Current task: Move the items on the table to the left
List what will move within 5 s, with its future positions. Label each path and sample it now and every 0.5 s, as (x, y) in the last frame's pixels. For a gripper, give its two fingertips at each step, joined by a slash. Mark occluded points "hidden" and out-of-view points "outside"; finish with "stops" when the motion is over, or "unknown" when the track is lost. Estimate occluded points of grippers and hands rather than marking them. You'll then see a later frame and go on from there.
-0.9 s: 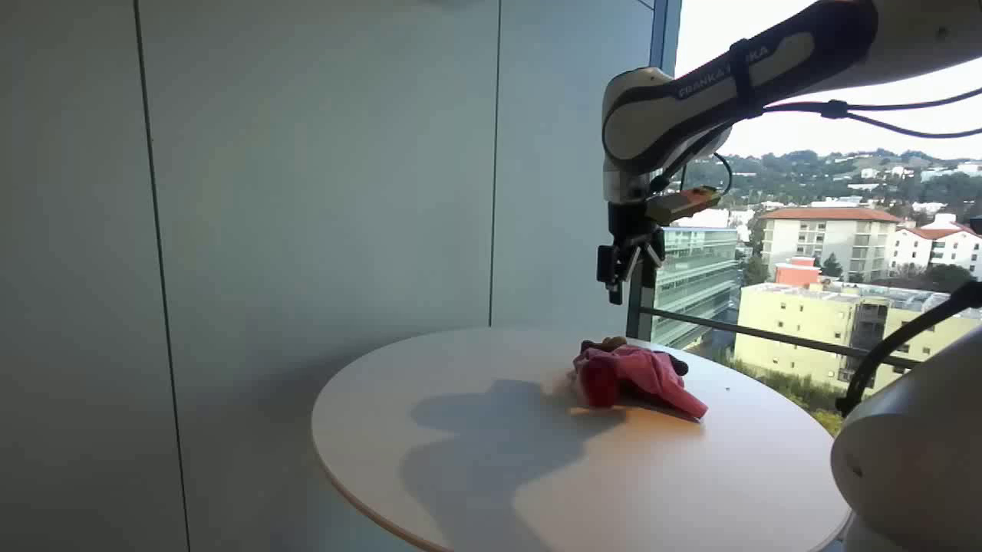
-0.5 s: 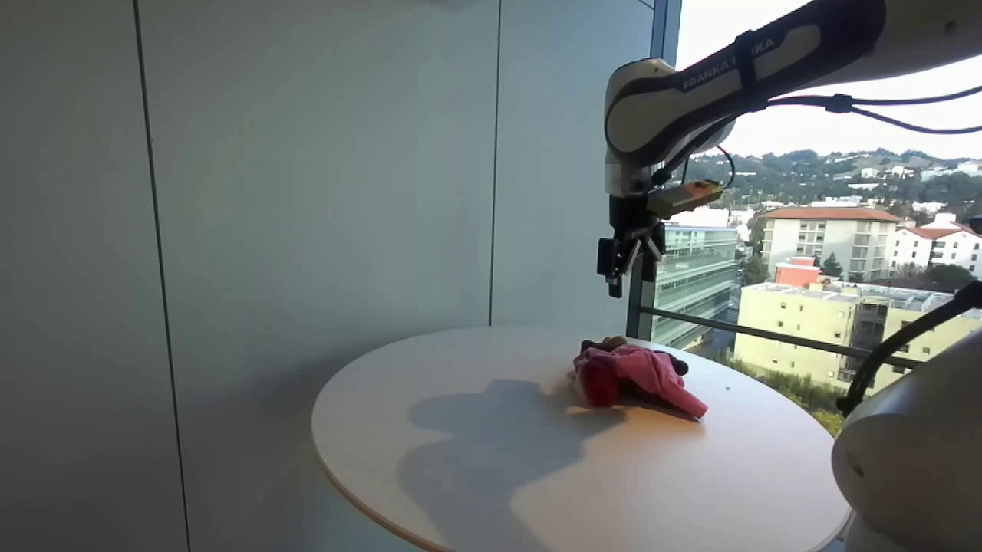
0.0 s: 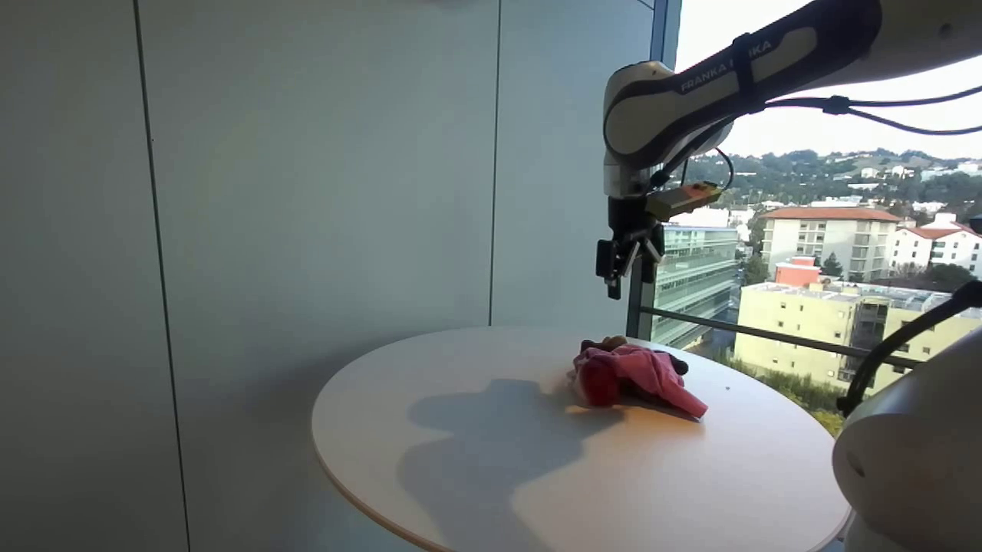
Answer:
pink cloth: (643, 379) (643, 379) (649, 386) (654, 395) (622, 361) (590, 327) (539, 303) (483, 328) (475, 395) (485, 425) (485, 425)
red plush radish with green leaves: (611, 386) (611, 386) (612, 391) (611, 391) (589, 347) (567, 304) (524, 270) (467, 289) (433, 372) (400, 442) (399, 442)
gripper: (647, 282)/(617, 297) (628, 334)/(598, 351) (641, 386)/(610, 402) (635, 404)/(614, 408) (629, 397)/(623, 398) (603, 316)/(599, 317) (544, 274)/(540, 273) (481, 277)/(477, 276) (481, 350)/(472, 353) (516, 280)/(494, 287) (599, 297)/(577, 313)

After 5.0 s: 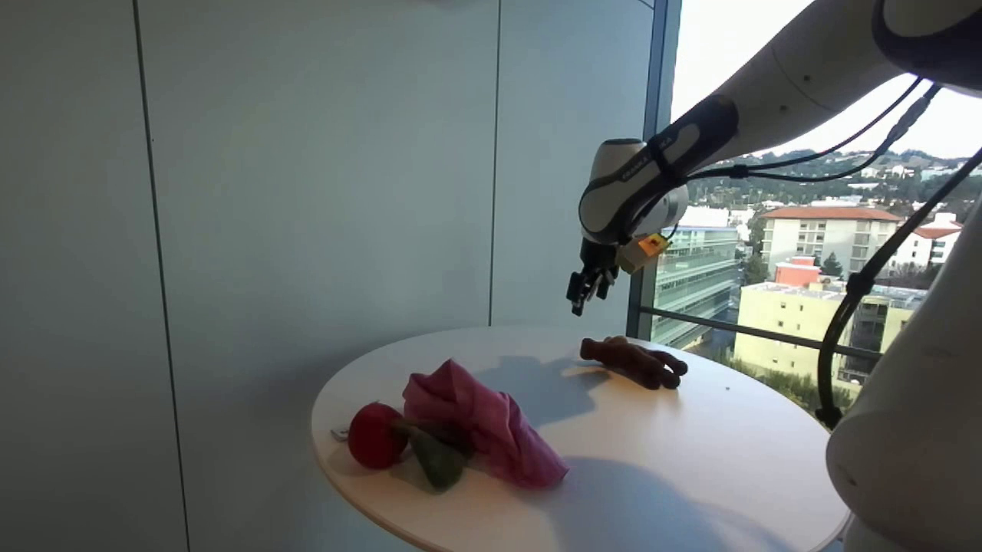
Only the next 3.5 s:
brown plush animal: (634, 362) (634, 362) (632, 362) (612, 348) (579, 319) (520, 286) (460, 297) (410, 391)
gripper: (599, 297)/(577, 313) (643, 336)/(616, 355) (645, 370)/(620, 383) (620, 363)/(613, 366) (586, 327)/(582, 328) (525, 294)/(522, 294) (472, 310)/(469, 310) (462, 363)/(448, 368)

